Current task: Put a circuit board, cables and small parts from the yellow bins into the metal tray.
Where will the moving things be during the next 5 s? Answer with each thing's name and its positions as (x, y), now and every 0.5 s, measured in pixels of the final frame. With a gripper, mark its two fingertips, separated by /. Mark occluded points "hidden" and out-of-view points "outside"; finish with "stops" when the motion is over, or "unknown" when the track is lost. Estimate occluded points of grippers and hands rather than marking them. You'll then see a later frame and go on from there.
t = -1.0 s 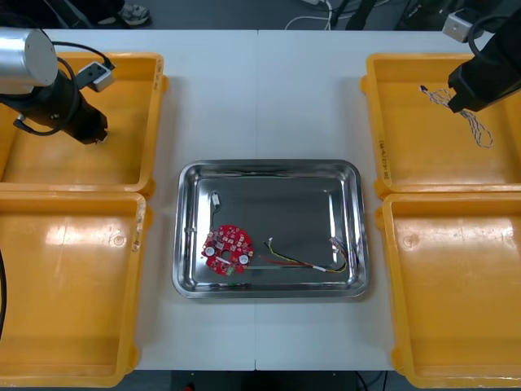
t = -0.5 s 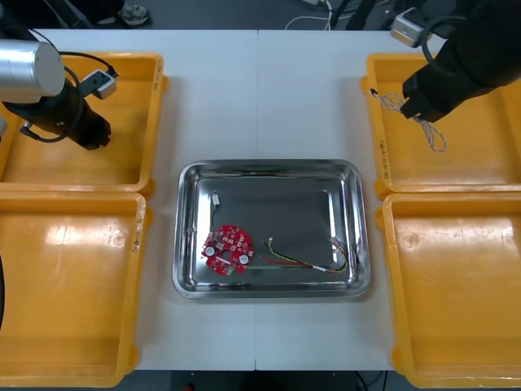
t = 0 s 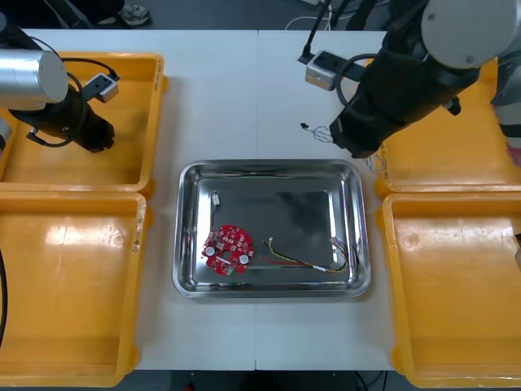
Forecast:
twisted black-and-white cable: (347, 146) (314, 173) (308, 194) (311, 196) stops
robot's left gripper: (109, 143)/(90, 132) (105, 138)/(101, 135) (105, 143)/(102, 141) (109, 134)/(105, 131) (115, 121)/(111, 118) (128, 120)/(123, 117) (158, 140)/(153, 138) (196, 161)/(191, 159) (226, 182)/(221, 180) (234, 195)/(229, 194) (242, 201)/(230, 198)
robot's right gripper: (336, 144)/(336, 144) (308, 170)/(308, 169) (303, 187)/(303, 187) (300, 195)/(300, 194) (302, 207)/(305, 185) (314, 204)/(319, 179) (357, 166)/(374, 147) (420, 158)/(445, 148) (461, 164)/(490, 161) (479, 175)/(509, 174) (489, 195)/(519, 195)

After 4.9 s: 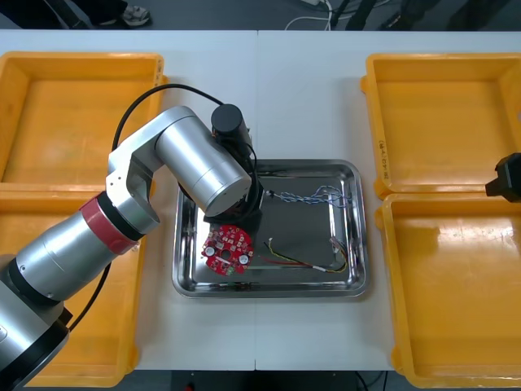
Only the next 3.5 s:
robot's left gripper: (239, 199)/(234, 198) (249, 201)/(226, 197) (249, 202)/(225, 198) (222, 185)/(195, 183) (166, 150)/(138, 147) (104, 156)/(74, 157) (56, 181)/(25, 181) (46, 200)/(14, 199)
robot's right gripper: (488, 192)/(519, 191) (489, 205)/(518, 207) (500, 220)/outside (504, 217)/outside (502, 216)/outside (514, 212)/outside (512, 219)/outside (500, 227)/outside

